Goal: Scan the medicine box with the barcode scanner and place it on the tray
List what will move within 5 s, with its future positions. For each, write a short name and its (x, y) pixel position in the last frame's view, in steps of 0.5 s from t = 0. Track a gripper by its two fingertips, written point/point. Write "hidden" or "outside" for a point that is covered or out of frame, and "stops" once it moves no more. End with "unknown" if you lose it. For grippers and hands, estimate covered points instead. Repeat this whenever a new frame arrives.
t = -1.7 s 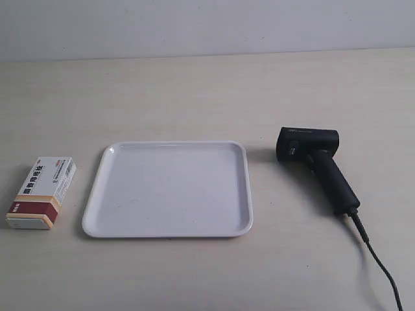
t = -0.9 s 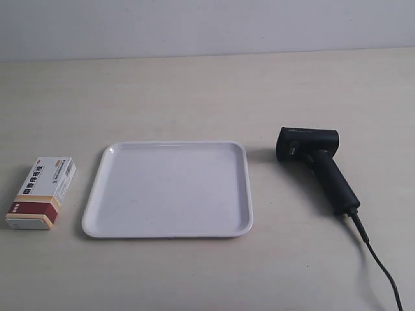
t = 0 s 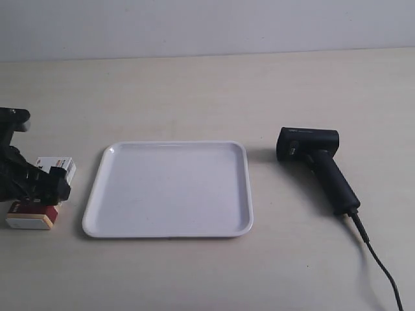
white and red medicine box: (41, 192) (58, 137) (100, 122) (126, 133) (128, 138) (128, 141) (128, 154) (128, 158) (155, 171) (177, 183) (177, 183)
black corded barcode scanner: (319, 165) (319, 165) (319, 165) (319, 165) (319, 164) (315, 162) (301, 157) (312, 149) (325, 155) (331, 162) (333, 161)
robot's left gripper: (7, 185)/(67, 193) (24, 164)/(58, 170) (89, 104)/(116, 127) (115, 131)/(136, 154) (117, 131)/(140, 154) (121, 134)/(146, 151) (118, 158)/(148, 167) (119, 156)/(148, 166) (170, 169)/(189, 196) (166, 164)/(195, 207) (144, 75)/(164, 98)
robot's right gripper: outside outside (375, 150)/(385, 151) (308, 166)/(358, 166) (304, 166)/(329, 163) (289, 173)/(315, 168) (281, 162)/(306, 155) (292, 156)/(317, 149) (315, 161)/(341, 158) (315, 167)/(341, 165) (313, 125)/(359, 124)

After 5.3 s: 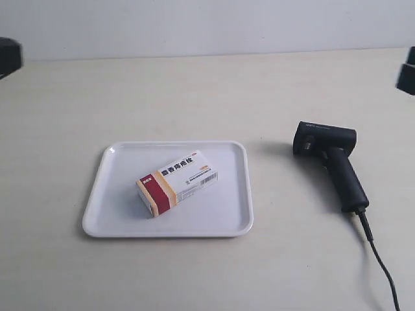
robot's left gripper: (12, 55)/(14, 56) outside outside stops
robot's right gripper: (414, 58)/outside outside outside outside outside outside outside outside outside stops

